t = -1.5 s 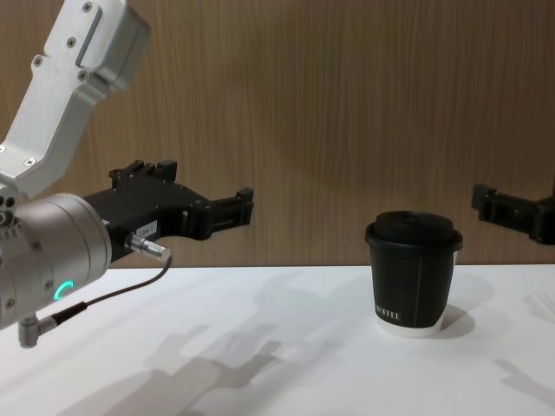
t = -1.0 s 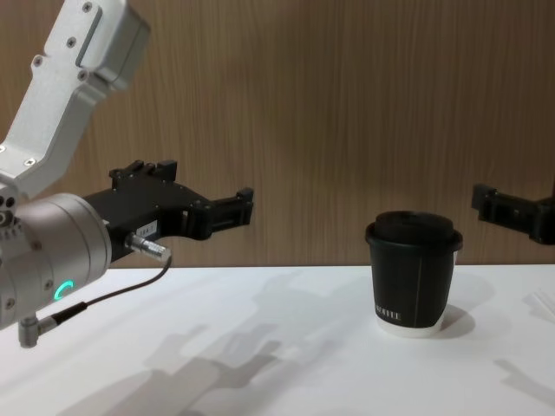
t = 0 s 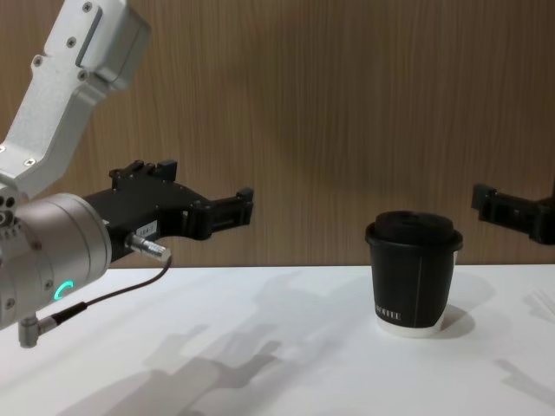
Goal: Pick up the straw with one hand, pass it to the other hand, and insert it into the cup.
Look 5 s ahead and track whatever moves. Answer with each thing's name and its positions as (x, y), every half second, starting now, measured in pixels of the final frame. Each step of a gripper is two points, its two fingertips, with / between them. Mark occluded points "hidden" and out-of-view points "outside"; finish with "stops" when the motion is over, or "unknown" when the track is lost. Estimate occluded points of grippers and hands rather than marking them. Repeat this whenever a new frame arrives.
white straw: (545, 302) (545, 302) (545, 302) (545, 302) (545, 302) (545, 303) (545, 303) (545, 304) (531, 316) (524, 322) (526, 317)

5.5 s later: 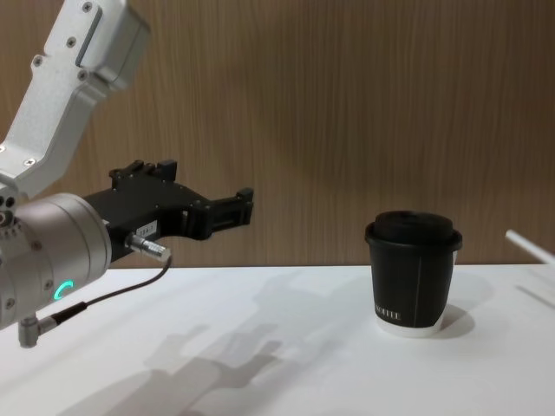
white straw: (534, 249) (541, 146) (530, 80) (505, 56) (481, 56) (461, 68) (453, 68) stops
left gripper: (173, 170)/(249, 203) (173, 170)/(249, 203) (173, 170)/(249, 203) (173, 170)/(249, 203) (173, 170)/(249, 203) (173, 170)/(249, 203) (177, 172)/(252, 204) (184, 176)/(255, 194) (204, 124)/(265, 110) (229, 65)/(279, 20) (256, 26)/(311, 0)
right gripper: outside outside outside outside outside (542, 115)/(547, 112) (532, 114)/(538, 110) stops

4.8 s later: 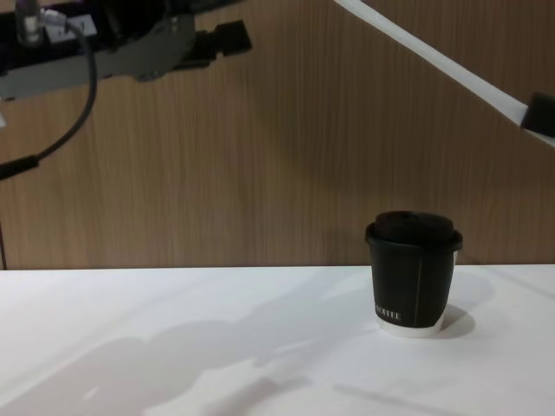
white straw: (449, 68) (449, 68) (449, 68) (449, 68) (446, 67) (440, 68) (428, 75) (423, 74) (414, 73) (406, 66) (402, 64)
left gripper: (246, 36)/(299, 0) (271, 11)/(330, 0) (301, 16)/(362, 0) (321, 9)/(375, 0) (325, 4)/(352, 0) (328, 0)/(334, 0) (327, 0)/(333, 0) (329, 0)/(334, 0) outside outside outside
right gripper: (528, 114)/(534, 110) (528, 114)/(534, 110) (528, 114)/(534, 110) (528, 114)/(534, 110) (528, 114)/(534, 110) (527, 114)/(533, 109) (519, 114)/(528, 105) (515, 119)/(526, 101) stops

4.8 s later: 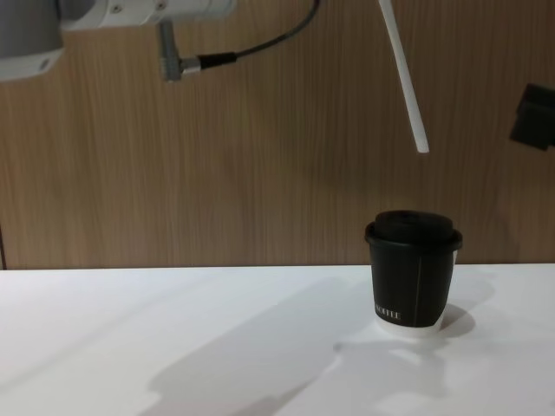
white straw: (401, 62) (405, 66) (407, 72) (400, 83) (404, 95) (406, 102) (405, 108) (405, 111) (401, 122) (410, 153) (423, 191)
left gripper: outside outside outside (403, 10)/(408, 13) (409, 30)/(413, 33) (411, 42)/(416, 45) (410, 50)/(415, 53) (409, 54)/(414, 56) (406, 68)/(410, 70) (403, 84)/(420, 88) (397, 97)/(436, 106)

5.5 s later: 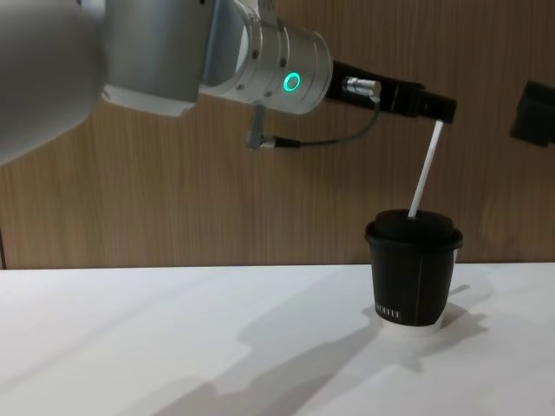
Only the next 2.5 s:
left gripper: (382, 98)/(453, 111) (358, 111)/(433, 122) (353, 97)/(428, 111) (349, 82)/(423, 99) (358, 40)/(437, 57) (361, 18)/(443, 34)
right gripper: (518, 120)/(529, 97) (513, 23)/(536, 26) outside outside outside outside

